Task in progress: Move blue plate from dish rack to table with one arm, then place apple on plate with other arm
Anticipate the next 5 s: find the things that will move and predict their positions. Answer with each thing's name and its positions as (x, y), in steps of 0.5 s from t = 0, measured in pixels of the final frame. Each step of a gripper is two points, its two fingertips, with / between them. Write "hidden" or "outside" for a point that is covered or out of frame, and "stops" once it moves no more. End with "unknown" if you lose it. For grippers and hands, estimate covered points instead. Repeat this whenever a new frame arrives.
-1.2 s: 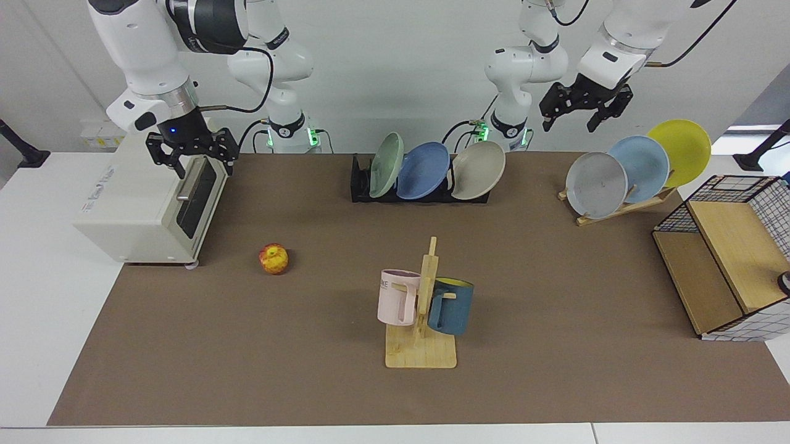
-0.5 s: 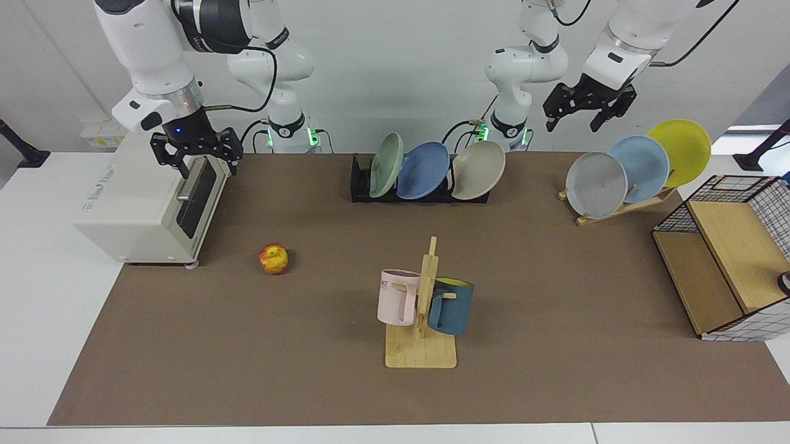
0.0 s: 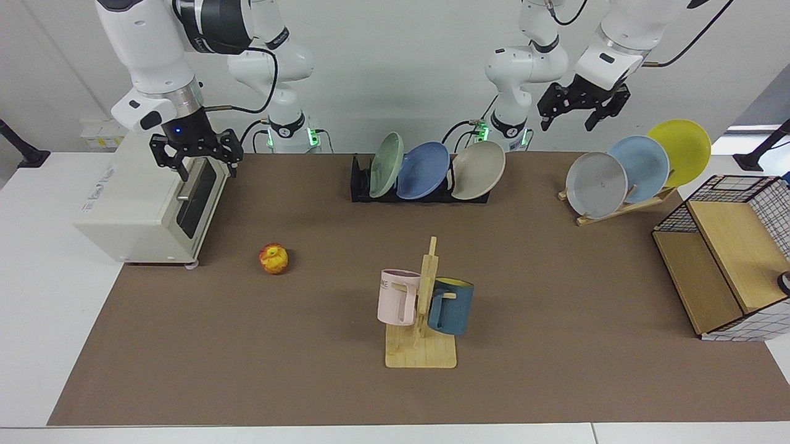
blue plate: (422, 170) (422, 170) (422, 170) (422, 170) (422, 170) (422, 170) (429, 168) (443, 172) (456, 198) (442, 229) (419, 236)
red-yellow apple: (274, 259) (274, 259) (274, 259) (274, 259) (274, 259) (274, 259) (274, 259) (273, 259) (272, 260) (287, 255) (321, 250)
robot's left gripper: (545, 129)/(586, 129) (515, 135)/(555, 135) (468, 154)/(503, 157) (461, 155)/(494, 160) (441, 159)/(470, 170) (426, 163)/(451, 173) (432, 166)/(436, 168) (466, 167)/(470, 168) (477, 193)/(481, 194) (461, 233)/(465, 234) (436, 234)/(440, 235)
robot's right gripper: (189, 180)/(233, 177) (189, 198)/(234, 194) (191, 209)/(235, 205) (191, 205)/(236, 202) (205, 210)/(247, 205) (237, 251)/(274, 245) (256, 267)/(291, 261) (255, 267)/(290, 260) (262, 266)/(287, 261) (268, 261)/(296, 257) (319, 253)/(345, 251)

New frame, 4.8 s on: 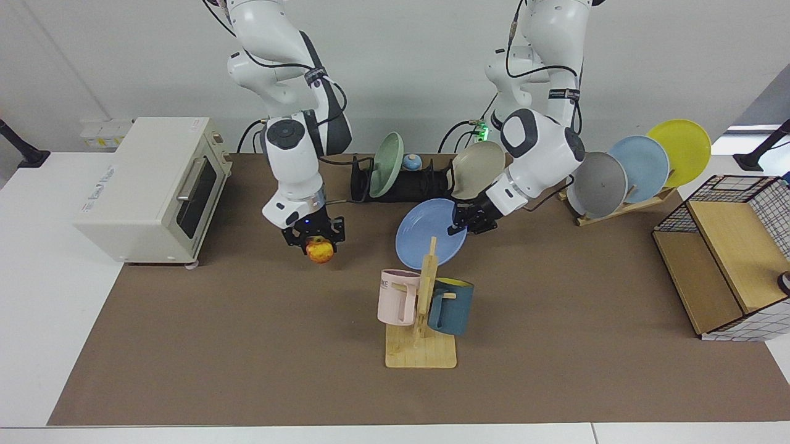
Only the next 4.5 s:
blue plate: (431, 233) (404, 239) (385, 244) stops
red-yellow apple: (320, 249) (323, 250) (332, 248) (361, 239) (377, 235) stops
robot's left gripper: (449, 234)/(453, 235) (423, 240)/(427, 242) (407, 235)/(434, 244) (446, 217)/(483, 224) (481, 163)/(522, 165) (508, 152)/(550, 150) (516, 152)/(559, 150) (526, 153)/(569, 150) (536, 152)/(579, 150) (546, 152)/(590, 150)
robot's right gripper: (308, 254)/(334, 251) (313, 254)/(338, 253) (321, 253)/(347, 252) (362, 236)/(387, 236) (368, 236)/(392, 236) (369, 240)/(394, 239) (357, 238)/(391, 238) (278, 222)/(317, 221) (225, 195)/(267, 189) (212, 175)/(255, 169)

